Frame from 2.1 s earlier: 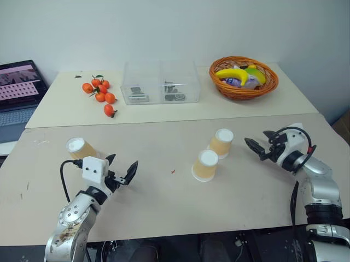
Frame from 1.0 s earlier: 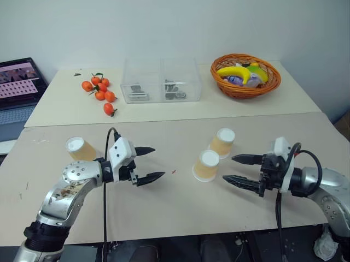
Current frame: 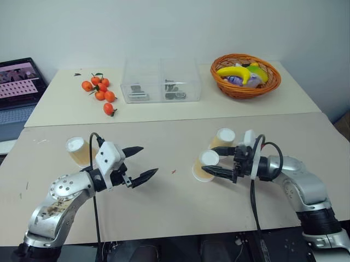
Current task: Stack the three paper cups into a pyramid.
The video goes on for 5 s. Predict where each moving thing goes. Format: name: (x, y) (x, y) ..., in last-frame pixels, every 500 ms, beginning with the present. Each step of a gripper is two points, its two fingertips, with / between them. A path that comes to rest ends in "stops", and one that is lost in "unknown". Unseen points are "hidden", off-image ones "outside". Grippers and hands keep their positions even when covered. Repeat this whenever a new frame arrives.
tan paper cup: (206, 166) (192, 157) (160, 148) (153, 156) stops
tan paper cup: (218, 143) (218, 143) (218, 143) (218, 143) (218, 143) (218, 143) (218, 143) (217, 143) (213, 141) (213, 142) (205, 147)
left gripper: (144, 147)/(159, 168) (135, 150)/(153, 168) (119, 154)/(141, 168) (110, 160)/(133, 171) (122, 151)/(143, 164) (128, 157)/(146, 173) (143, 152)/(158, 172) (137, 149)/(153, 168) (125, 143)/(143, 160) (125, 143)/(143, 159) (116, 148)/(136, 162)
right gripper: (210, 150)/(201, 168) (196, 141)/(186, 156) (161, 133)/(153, 150) (155, 140)/(147, 159) (169, 134)/(162, 149) (220, 140)/(212, 155) (261, 145)/(246, 156) (242, 136)/(227, 147) (228, 131)/(215, 142) (219, 128)/(206, 140) (208, 132)/(199, 144)

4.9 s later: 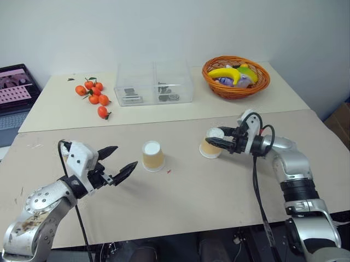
tan paper cup: (212, 143) (188, 156) (181, 156) (177, 156) (177, 158) (178, 160) stops
tan paper cup: (80, 153) (80, 153) (80, 153) (80, 153) (80, 153) (80, 153) (80, 153) (80, 153) (80, 150) (85, 148) (121, 121)
left gripper: (118, 147)/(138, 162) (110, 152)/(131, 163) (108, 151)/(130, 163) (107, 151)/(129, 162) (101, 161)/(123, 168) (95, 170)/(117, 173) (67, 176)/(91, 171) (54, 168)/(80, 164) (57, 147)/(82, 146) (72, 140)/(92, 140) (111, 110)/(130, 117)
right gripper: (216, 129)/(205, 139) (189, 139)/(182, 154) (180, 139)/(174, 155) (178, 140)/(173, 156) (192, 141)/(188, 158) (206, 143)/(203, 161) (209, 141)/(206, 159) (205, 138)/(201, 157) stops

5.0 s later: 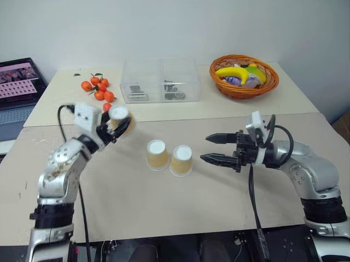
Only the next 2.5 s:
tan paper cup: (121, 121) (159, 103) (164, 123) (166, 135) (166, 139) (166, 140)
left gripper: (111, 110)/(130, 117) (145, 85)/(164, 103) (156, 106)/(170, 125) (161, 118)/(172, 137) (162, 111)/(173, 133) (160, 99)/(173, 122)
right gripper: (206, 139)/(200, 157) (211, 139)/(204, 157) (212, 139)/(205, 157) stops

